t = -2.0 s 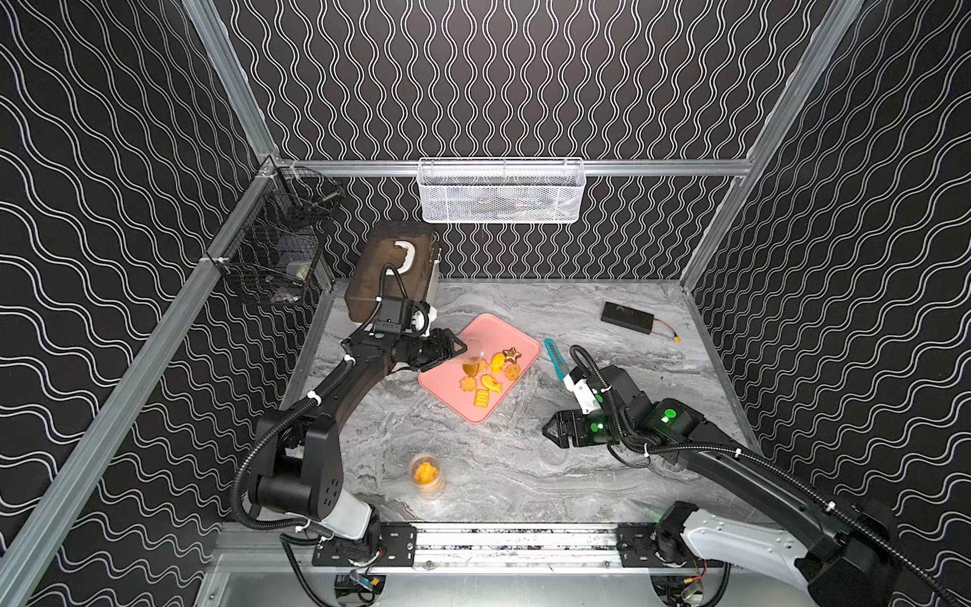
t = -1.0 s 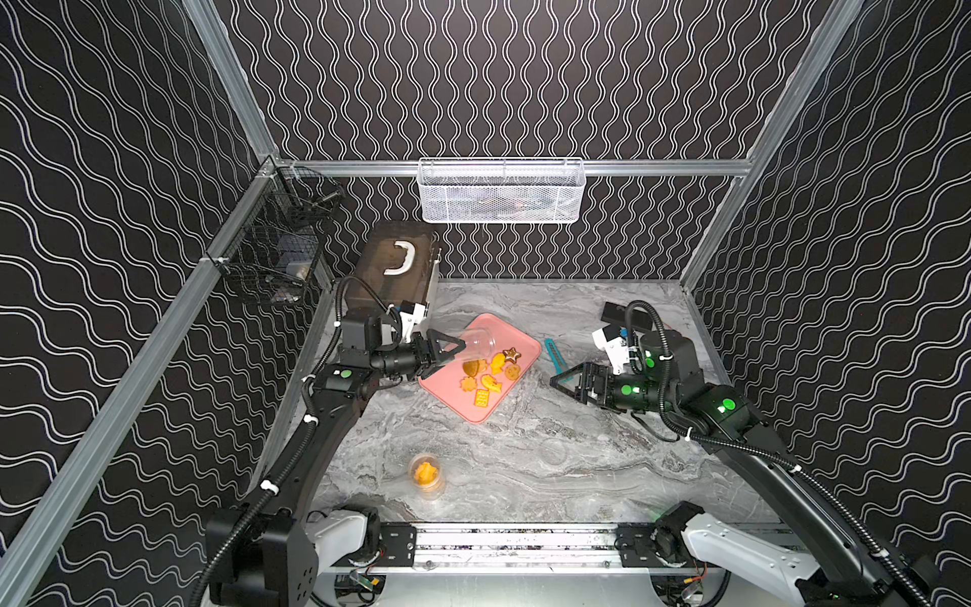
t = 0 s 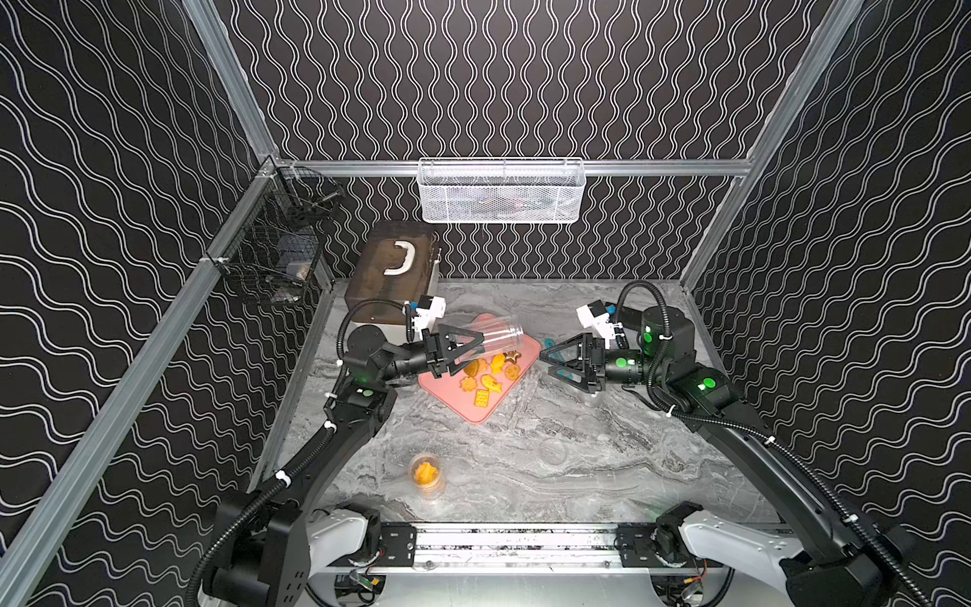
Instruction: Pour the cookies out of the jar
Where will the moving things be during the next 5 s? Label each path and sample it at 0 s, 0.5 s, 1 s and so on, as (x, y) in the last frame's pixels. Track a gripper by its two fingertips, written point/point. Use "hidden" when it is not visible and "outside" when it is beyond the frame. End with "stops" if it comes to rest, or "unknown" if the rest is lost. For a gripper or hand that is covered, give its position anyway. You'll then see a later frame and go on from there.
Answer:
empty clear plastic jar: (496, 338) (511, 347) (523, 355) (526, 358) (528, 359) (528, 360) (528, 360) (532, 370) (538, 382) (544, 395) (547, 410)
robot's left gripper: (483, 349)/(483, 338) (502, 360)/(502, 351) (515, 366)/(515, 358) (519, 368)/(519, 361) (519, 369)/(520, 363) (519, 370)/(520, 363) (518, 374)/(522, 363) (504, 370)/(519, 365) (450, 367)/(483, 366) (434, 384)/(470, 384) (428, 387)/(466, 389)
robot's right gripper: (541, 355)/(549, 371) (540, 353)/(543, 368) (536, 354)/(538, 369) (536, 354)/(538, 368) (537, 356)/(538, 369) (538, 358)/(539, 369) (538, 358)/(539, 368) (543, 360)/(545, 369) (550, 374)/(556, 384) (553, 395)/(568, 403) (539, 417)/(561, 417)

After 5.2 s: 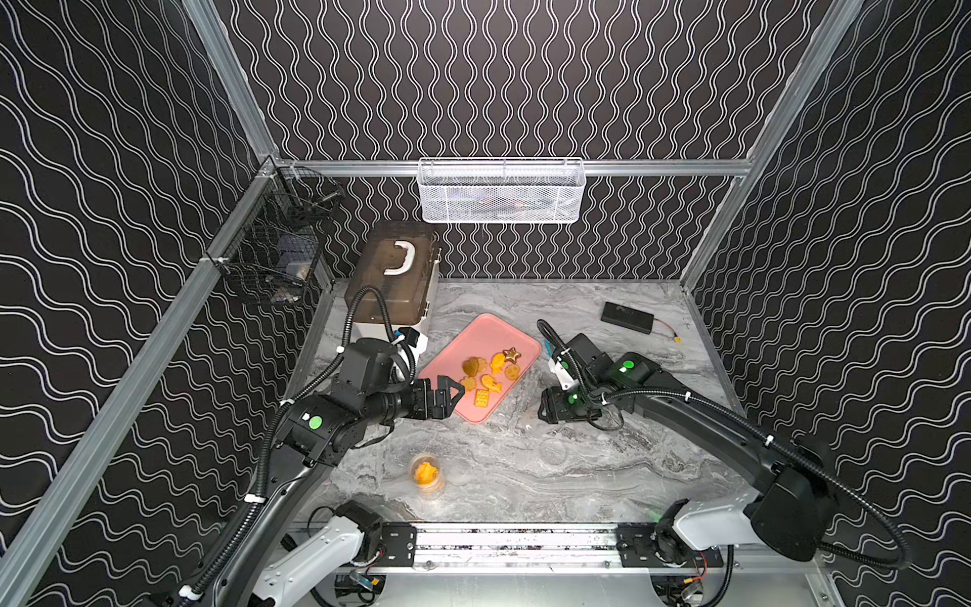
robot's left gripper: (426, 388)/(464, 390) (423, 390)/(461, 393) (422, 390)/(461, 395) (422, 391)/(461, 395) (423, 391)/(461, 395) (423, 391)/(461, 395) (404, 404)/(446, 402) (385, 416)/(425, 403) stops
robot's right gripper: (539, 416)/(563, 415) (539, 416)/(564, 411) (542, 415)/(568, 408) (540, 418)/(572, 408) (536, 410)/(573, 400) (533, 400)/(571, 391) (490, 440)/(522, 421) (436, 491)/(468, 454) (418, 496)/(450, 457) (414, 498)/(443, 462) (416, 489)/(441, 458)

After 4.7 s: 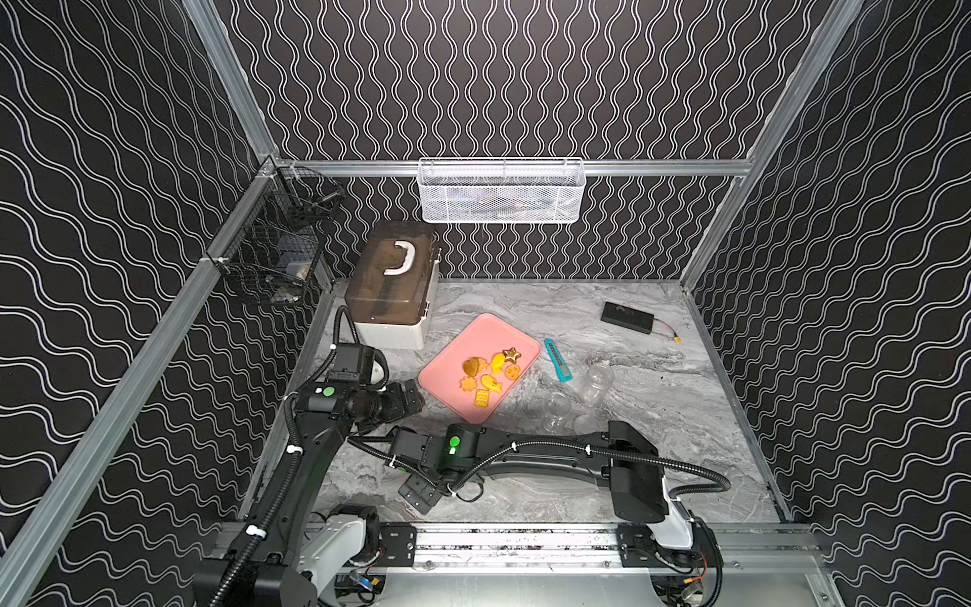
clear plastic cookie jar: hidden hidden hidden hidden (500, 416) (526, 389) (531, 369) (526, 363) (524, 367) stops
orange and yellow cookies: hidden hidden hidden hidden (497, 421) (523, 393) (531, 372) (526, 364) (520, 368) stops
robot's left gripper: (386, 417)/(424, 402) (387, 416)/(424, 401) (387, 416)/(424, 401) (387, 415)/(424, 400) (392, 412)/(429, 398) (433, 397)/(455, 381) (465, 390)/(473, 377) (495, 391)/(499, 381) (511, 384)/(515, 375) stops
robot's right gripper: (414, 495)/(441, 461) (417, 486)/(439, 459) (421, 483)/(442, 458) (448, 458)/(470, 438) (500, 405)/(524, 398) (535, 377)/(555, 381) (547, 357)/(558, 368) (545, 350)/(549, 363) (541, 355)/(542, 368) (535, 361)/(537, 373) (534, 361)/(536, 373)

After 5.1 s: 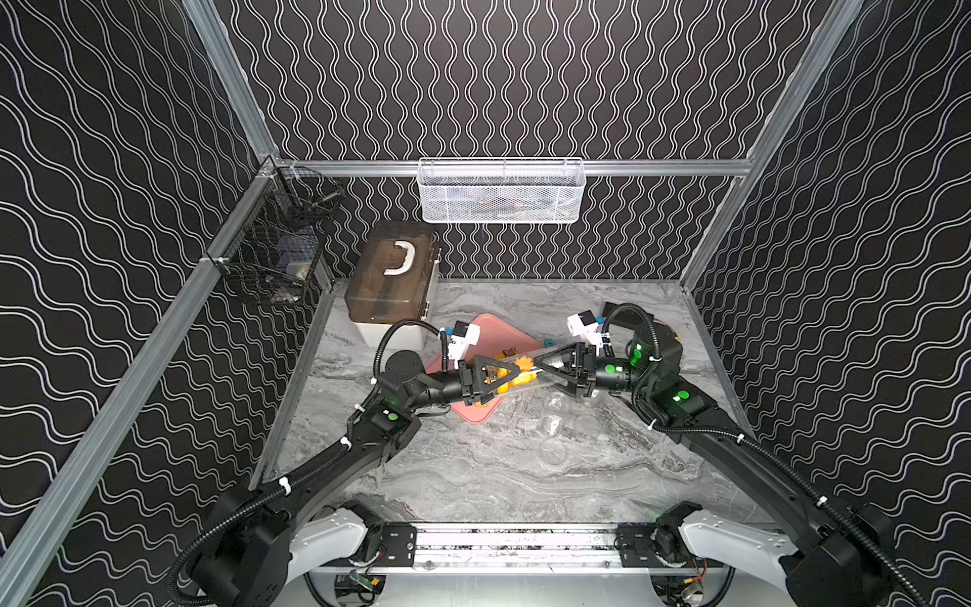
clear plastic cookie jar: (522, 372) (522, 372) (523, 373) (525, 378) (525, 382) (525, 384) (524, 384) (520, 383) (515, 381) (511, 380) (498, 370)
clear round jar lid: (548, 364) (548, 364) (549, 366) (553, 371) (556, 377) (557, 379) (557, 378) (559, 377) (562, 375) (565, 374) (561, 390)
orange and yellow cookies: (516, 373) (514, 373) (514, 375) (514, 379) (513, 383) (511, 385) (510, 385) (506, 385) (502, 384) (497, 383) (485, 373)
robot's left gripper: (516, 380)/(519, 371) (519, 382)/(522, 374) (520, 383)/(522, 376) (520, 387)/(523, 380) (516, 389)/(519, 385) (515, 391)/(518, 387) (515, 391)/(517, 387) (515, 390)/(517, 386) (511, 391)/(514, 387) (502, 391)/(505, 385) (488, 380)/(491, 373)
robot's right gripper: (534, 361)/(536, 373) (534, 361)/(535, 373) (533, 359)/(535, 374) (536, 359)/(540, 376) (548, 357)/(548, 374) (550, 365)/(550, 381) (552, 372)/(551, 388) (551, 374)/(550, 388) (554, 372)/(553, 385) stops

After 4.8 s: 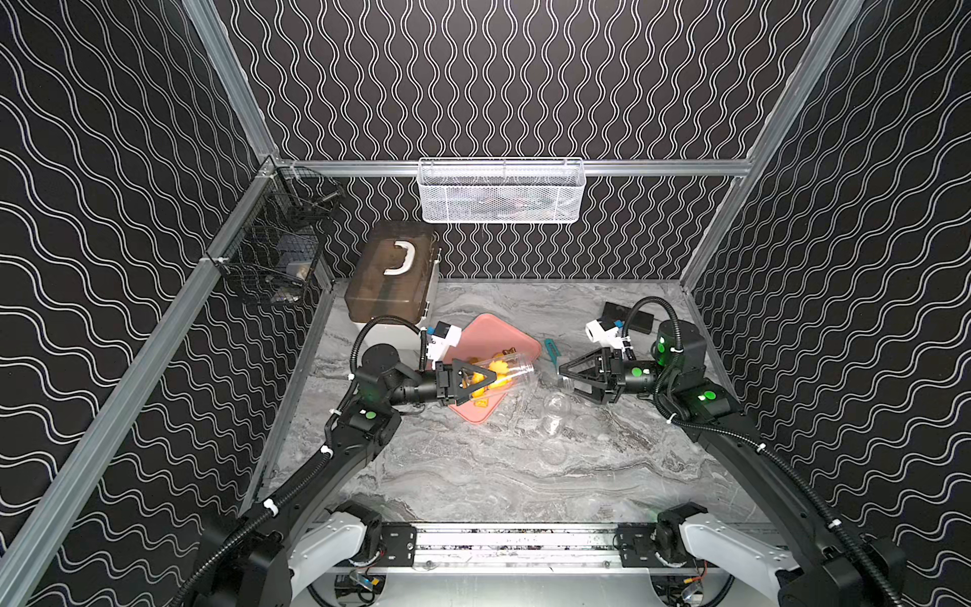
clear plastic cookie jar: (502, 373) (491, 366) (478, 359) (468, 357) (467, 357) (467, 357) (467, 358) (466, 361) (464, 364) (460, 365) (456, 367)
clear round jar lid: (566, 373) (554, 414) (533, 449) (513, 466) hidden hidden (514, 466) stops
orange and yellow cookies: (489, 376) (479, 369) (467, 364) (458, 363) (457, 363) (457, 363) (457, 363) (456, 364) (453, 367) stops
robot's left gripper: (493, 383)/(495, 376) (483, 371)/(484, 364) (469, 367)/(470, 360) (460, 368)/(460, 360) (460, 368)/(460, 360) (460, 368)/(460, 360) (460, 368)/(460, 360) (458, 371)/(459, 361) (454, 375)/(460, 365) (451, 378)/(458, 367) (445, 377)/(455, 366)
robot's right gripper: (560, 370)/(559, 383) (560, 391)/(566, 402) (518, 460)/(539, 458) (501, 474)/(525, 463) (503, 473)/(528, 461) (502, 477)/(529, 463) (492, 464)/(522, 450) (535, 403)/(565, 400) (540, 416)/(568, 416) stops

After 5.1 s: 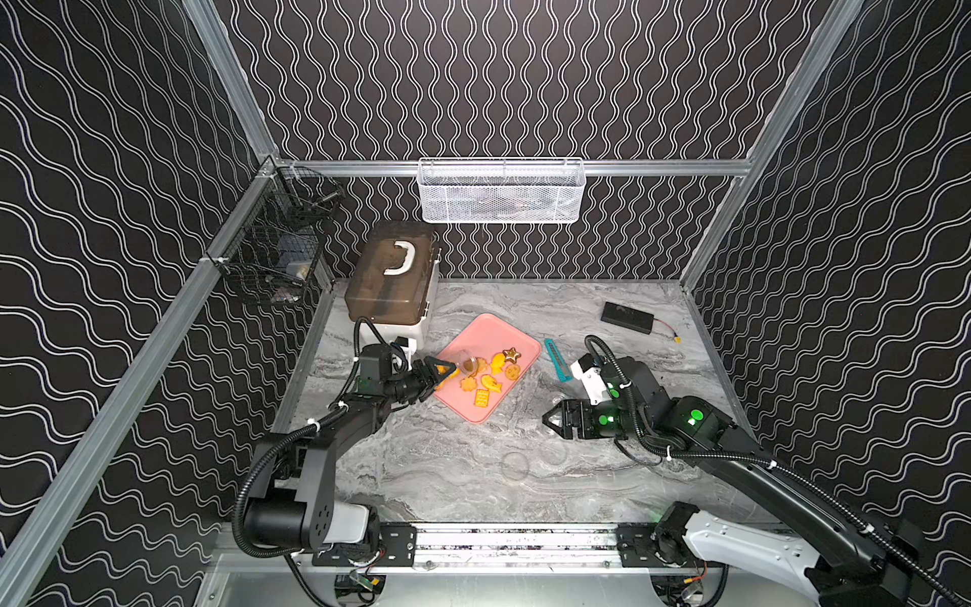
orange and yellow cookies: (446, 369) (446, 370) (460, 370) (475, 367) (477, 367) (478, 367) (478, 367) (478, 366) (480, 364) stops

